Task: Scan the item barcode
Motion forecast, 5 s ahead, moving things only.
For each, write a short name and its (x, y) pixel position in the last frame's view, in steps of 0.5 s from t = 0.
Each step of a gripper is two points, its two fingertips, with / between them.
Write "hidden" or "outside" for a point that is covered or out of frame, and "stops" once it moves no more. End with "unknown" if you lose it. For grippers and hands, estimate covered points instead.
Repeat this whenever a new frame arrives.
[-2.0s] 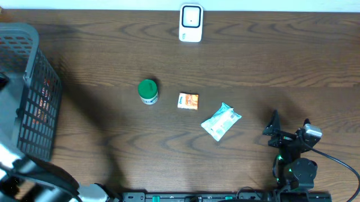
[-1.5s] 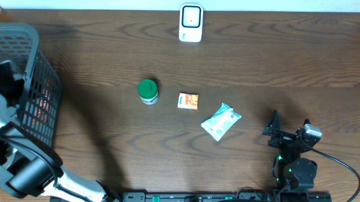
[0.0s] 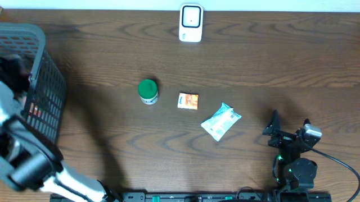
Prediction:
red snack bar: (30, 104) (99, 100) (168, 95) (223, 91) stops
robot's left gripper: (25, 85)/(28, 85) outside (227, 73)/(228, 75) (225, 85)/(227, 87) (215, 77)/(227, 88) outside/(221, 18) outside (22, 33)/(85, 44) (16, 49)/(75, 54) (6, 74)/(65, 75) (30, 72)/(85, 80)
robot's right gripper: (276, 111)/(304, 119) (276, 111)/(304, 119) (276, 111)/(304, 119) (276, 111)/(304, 119) (276, 111)/(304, 119) (276, 111)/(304, 119) (276, 111)/(304, 119) (266, 110)/(294, 113) (259, 102)/(281, 107) (238, 91)/(239, 91) (223, 86)/(223, 86)

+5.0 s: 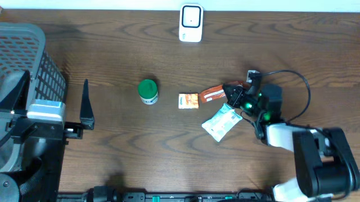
robot's right gripper: (223, 86)/(223, 86) (223, 95)/(223, 95) (222, 79)/(222, 79) (223, 82)/(223, 82) (222, 72)/(222, 72) (230, 84)/(230, 84) (228, 76)/(228, 76) (223, 106)/(223, 106) (240, 105)/(240, 105) (241, 86)/(241, 86) (227, 71)/(227, 71)

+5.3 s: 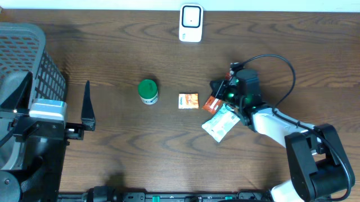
red snack bar: (220, 93) (221, 93) (235, 92) (245, 91) (246, 91) (246, 91) (247, 91) (248, 90) (250, 90) (247, 93) (229, 112)
light teal wipes packet: (222, 122) (222, 122) (226, 125) (229, 127) (229, 127) (229, 127) (229, 127) (229, 127) (229, 127) (229, 127) (226, 130)
robot's right gripper: (210, 83)/(210, 83) (204, 100)/(204, 100) (222, 110)/(222, 110) (224, 95)/(246, 101) (235, 95)/(256, 101) (233, 93)/(255, 97) (244, 88)/(251, 89) (231, 88)/(252, 91) (239, 92)/(254, 96) (248, 102)/(248, 102) (230, 111)/(230, 111)

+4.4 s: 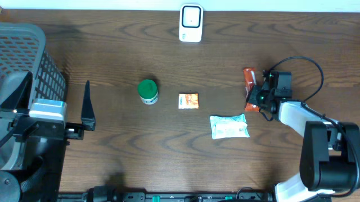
red snack bar: (251, 90) (233, 108) (220, 120) (218, 111) (227, 71) (231, 18) (222, 19) (213, 20) (220, 10) hidden (350, 86)
robot's left gripper: (32, 73)/(86, 81) (32, 76)/(86, 84) (31, 85)/(86, 92) (39, 89)/(91, 96) (45, 93)/(94, 101) (47, 94)/(95, 102) stops
robot's right gripper: (251, 96)/(251, 96) (234, 106)/(234, 106) (223, 126)/(223, 126) (220, 116)/(220, 116) (229, 71)/(229, 71) (231, 18)/(231, 18) (213, 20)/(213, 20) (209, 28)/(209, 28) (216, 6)/(216, 6) (327, 40)/(327, 40) outside

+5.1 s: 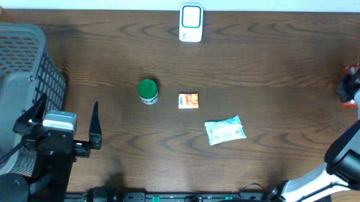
red snack bar: (350, 86) (348, 107) stops
light teal wipes packet: (225, 131) (225, 131) (225, 131) (225, 131) (226, 130) (232, 127) (231, 125) (229, 125) (228, 125) (227, 128) (210, 139)
robot's left gripper: (48, 94)/(95, 102) (48, 94)/(95, 102) (47, 106)/(96, 114) (46, 117)/(97, 124) (46, 117)/(97, 124) (45, 121)/(96, 128) (45, 123)/(96, 130) (47, 123)/(97, 131) (47, 123)/(97, 131) (48, 124)/(99, 133) (47, 127)/(98, 136)
robot's right gripper: (359, 87)/(359, 87) (341, 83)/outside (240, 87)/(268, 83) (197, 130)/(222, 117) (206, 138)/(226, 125) (222, 130)/(227, 128) (213, 120)/(213, 120) (224, 97)/(224, 97) (236, 105)/(236, 105) (238, 110)/(238, 110) (222, 142)/(222, 142)

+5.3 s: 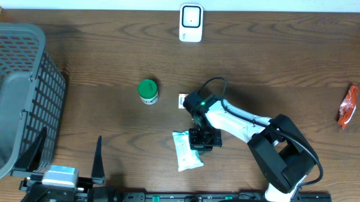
light teal wipes packet: (187, 150) (187, 150) (187, 150) (199, 153) (200, 153) (200, 153) (201, 151) (207, 142) (212, 134) stops
robot's right gripper: (200, 153)/(200, 153) (196, 142)/(196, 142) (168, 143)/(168, 143) (193, 135)/(193, 135) (212, 128)/(212, 128) (183, 159)/(183, 159) (190, 170)/(190, 170) (191, 138)/(191, 138) (180, 113)/(204, 113) (211, 102)/(234, 104) (211, 117)/(229, 121)

